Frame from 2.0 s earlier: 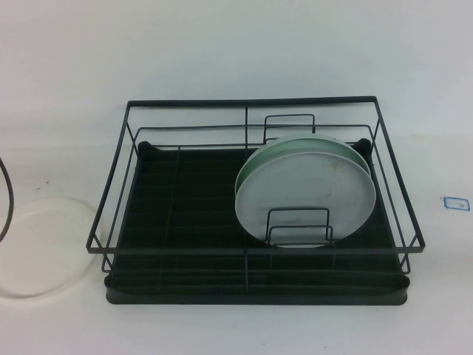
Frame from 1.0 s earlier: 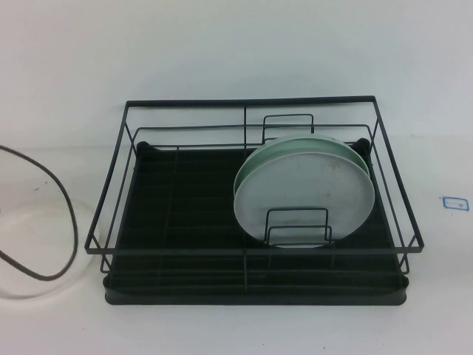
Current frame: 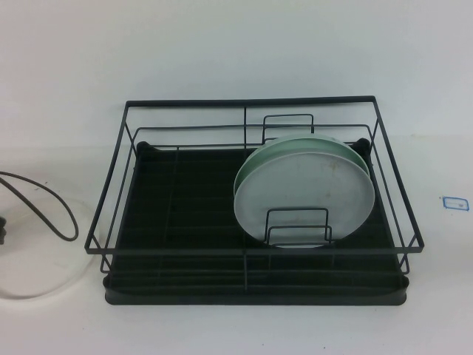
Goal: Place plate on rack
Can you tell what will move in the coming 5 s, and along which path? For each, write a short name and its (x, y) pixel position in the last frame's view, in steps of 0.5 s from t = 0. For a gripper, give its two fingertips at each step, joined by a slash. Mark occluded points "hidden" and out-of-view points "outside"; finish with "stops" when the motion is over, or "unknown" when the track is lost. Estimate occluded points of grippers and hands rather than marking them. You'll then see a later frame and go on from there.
white plate: (40, 248) (38, 250) (39, 254) (38, 244) (31, 178) (25, 113) (118, 73) (261, 129) (339, 173) (346, 165) (342, 138)
robot's left gripper: outside outside outside outside outside outside (20, 48)/(20, 48) (189, 91)/(189, 91) (267, 115)/(267, 115) (259, 99)/(260, 99) (259, 46)/(260, 47)
robot's right gripper: outside outside outside outside outside outside (472, 178)/(472, 178) outside (415, 104)/(429, 112) (371, 143)/(377, 144) (376, 110)/(382, 107)

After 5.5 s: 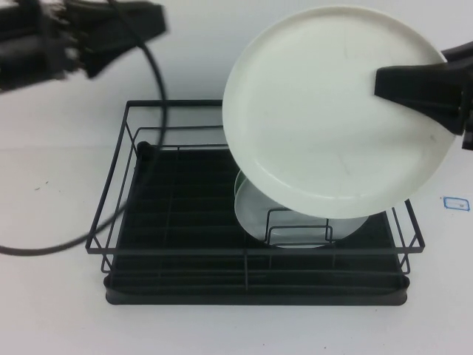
white plate: (341, 112) (377, 92) (380, 109) (325, 150) (318, 170) (310, 189) (306, 204) (302, 215) stops
robot's right gripper: (376, 80)/(382, 73) (406, 55)/(413, 42) (401, 76)/(407, 61) (338, 122)/(340, 107) (326, 150)/(327, 137) (317, 163)/(318, 151) (311, 183)/(314, 147) (348, 79)/(357, 49) (441, 132)/(443, 130) outside outside

